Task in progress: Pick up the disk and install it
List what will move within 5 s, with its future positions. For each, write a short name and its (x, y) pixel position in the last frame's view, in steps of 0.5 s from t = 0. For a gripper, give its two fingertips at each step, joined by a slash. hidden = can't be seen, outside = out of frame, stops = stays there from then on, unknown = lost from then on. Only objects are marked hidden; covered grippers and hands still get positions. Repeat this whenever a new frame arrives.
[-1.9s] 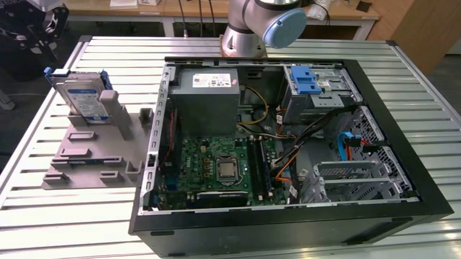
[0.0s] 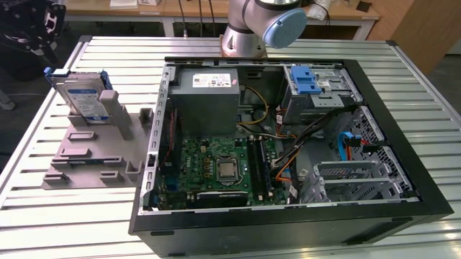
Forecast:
gripper: (55, 61)/(55, 61) (55, 61)/(55, 61) (55, 61)/(55, 62) (55, 62)/(55, 62) (55, 62)/(55, 62) (55, 62)/(55, 62) (56, 61)/(54, 63) (59, 58)/(51, 66) (61, 55)/(49, 69) (62, 56)/(50, 72) (63, 59)/(52, 75)

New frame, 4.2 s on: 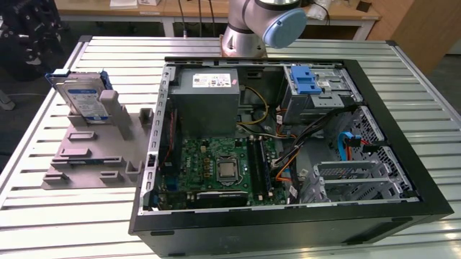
gripper: (61, 55)/(48, 71) (62, 57)/(51, 73) (62, 59)/(53, 75) (62, 59)/(53, 75) (62, 59)/(53, 75) (62, 60)/(53, 76) (63, 60)/(53, 76) (63, 61)/(54, 78) stops

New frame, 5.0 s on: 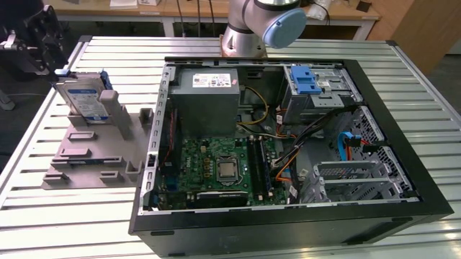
gripper: (64, 64)/(55, 80) (65, 65)/(56, 81) (65, 66)/(56, 82) (66, 67)/(57, 83) (67, 70)/(59, 84) (68, 72)/(61, 85) (69, 74)/(63, 87) (71, 76)/(64, 89) stops

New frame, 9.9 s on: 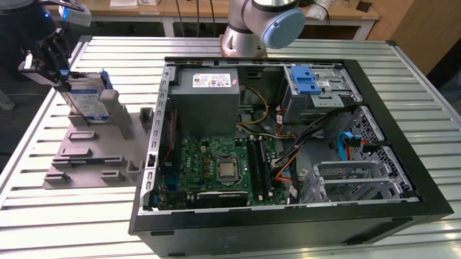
hard disk in blue caddy: (86, 96) (86, 96) (86, 95) (85, 95) (85, 94) (84, 93) (84, 92) (83, 91) (82, 90) stops
gripper: (72, 81)/(67, 90) (71, 81)/(67, 90) (71, 81)/(67, 89) (70, 79)/(66, 88) (70, 78)/(65, 87) (69, 77)/(64, 85) (68, 76)/(63, 84) (67, 75)/(63, 83) (67, 74)/(62, 82) (66, 72)/(61, 81) (65, 70)/(60, 79)

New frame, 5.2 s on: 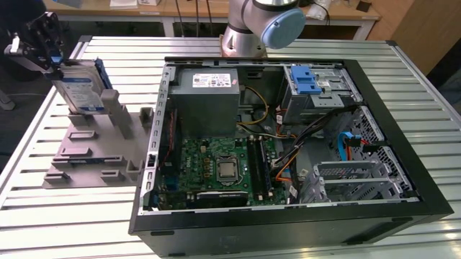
hard disk in blue caddy: (80, 86) (79, 84) (78, 83) (77, 81) (76, 79) (76, 79) (76, 78) (75, 77) stops
gripper: (64, 69)/(59, 78) (63, 67)/(58, 76) (61, 65)/(56, 73) (60, 62)/(54, 71) (59, 61)/(54, 70) (59, 61)/(54, 70) (59, 61)/(54, 70) (58, 59)/(52, 68) stops

